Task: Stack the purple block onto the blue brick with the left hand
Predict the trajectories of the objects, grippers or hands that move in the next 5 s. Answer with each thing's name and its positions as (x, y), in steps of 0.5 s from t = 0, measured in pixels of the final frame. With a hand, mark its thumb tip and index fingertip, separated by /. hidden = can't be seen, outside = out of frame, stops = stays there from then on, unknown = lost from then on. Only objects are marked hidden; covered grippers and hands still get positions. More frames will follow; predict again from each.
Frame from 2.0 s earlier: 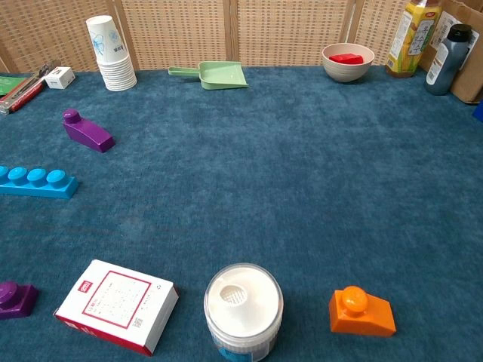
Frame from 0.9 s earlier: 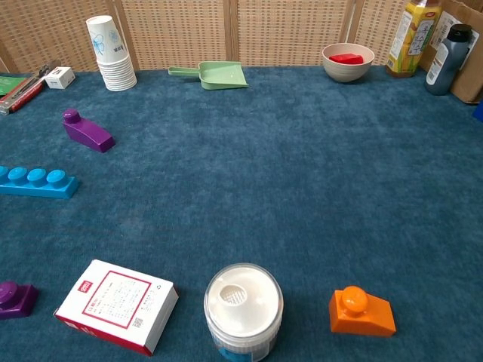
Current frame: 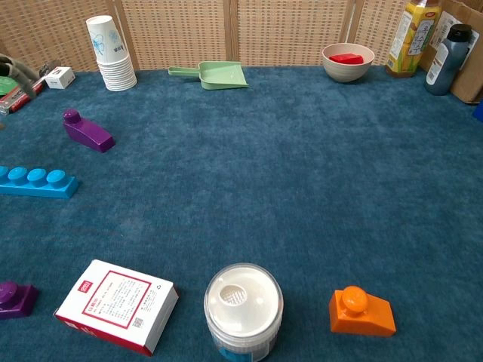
purple sloped block: (88, 132) (88, 132) (88, 132) (88, 132) (89, 130) (80, 123) (37, 118) hidden (4, 161) (10, 162) (9, 163)
five-fingered robot hand: (3, 126)/(34, 97) (43, 127)/(73, 96) (62, 139)/(89, 109) (77, 139)/(102, 112) (88, 140)/(101, 124) (77, 132)/(91, 117) (32, 126)/(47, 109) outside (0, 167)/(11, 149) (2, 169)/(16, 151) (2, 171)/(16, 153)

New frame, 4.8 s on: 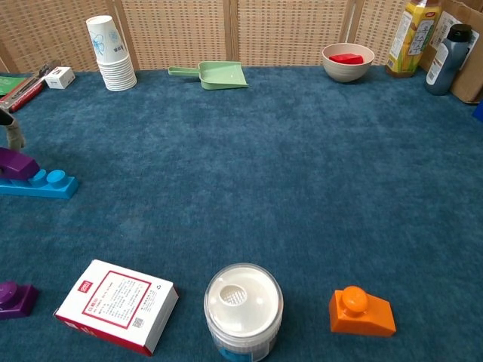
purple sloped block: (9, 163) (10, 164) (14, 166) (16, 167) (17, 169) (15, 170) (17, 169) stops
five-fingered robot hand: (1, 170)/(16, 152) (3, 173)/(17, 154) (8, 175)/(22, 156) (13, 178)/(25, 157) (15, 180)/(27, 160) (15, 184)/(29, 162) (16, 179)/(38, 150) (15, 159)/(37, 132) (18, 120)/(32, 114) (43, 113)/(60, 126) (66, 119)/(79, 131)

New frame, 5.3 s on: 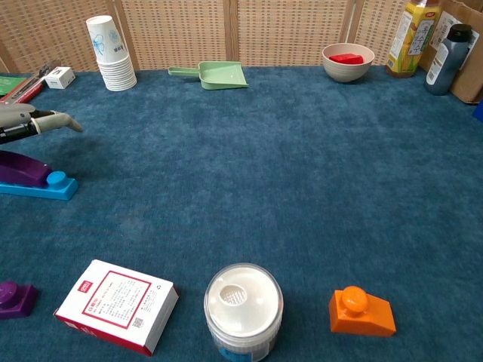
five-fingered robot hand: (69, 119)/(82, 131) (59, 118)/(74, 130) (49, 124)/(64, 132) (53, 130)/(66, 134) (54, 135)/(65, 138) (55, 140)/(64, 141) (54, 144)/(62, 143) (54, 147)/(60, 146) (57, 148)/(61, 148) (60, 143)/(65, 146) (35, 84)/(52, 89)

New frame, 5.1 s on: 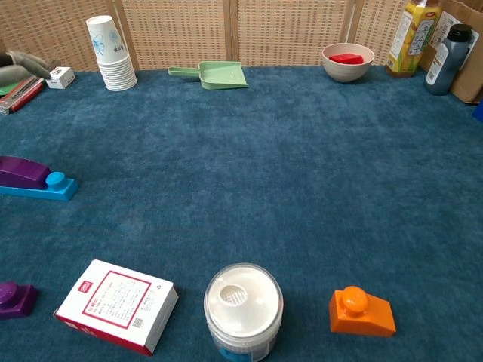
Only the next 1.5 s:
robot's left hand: (34, 78) outside outside outside

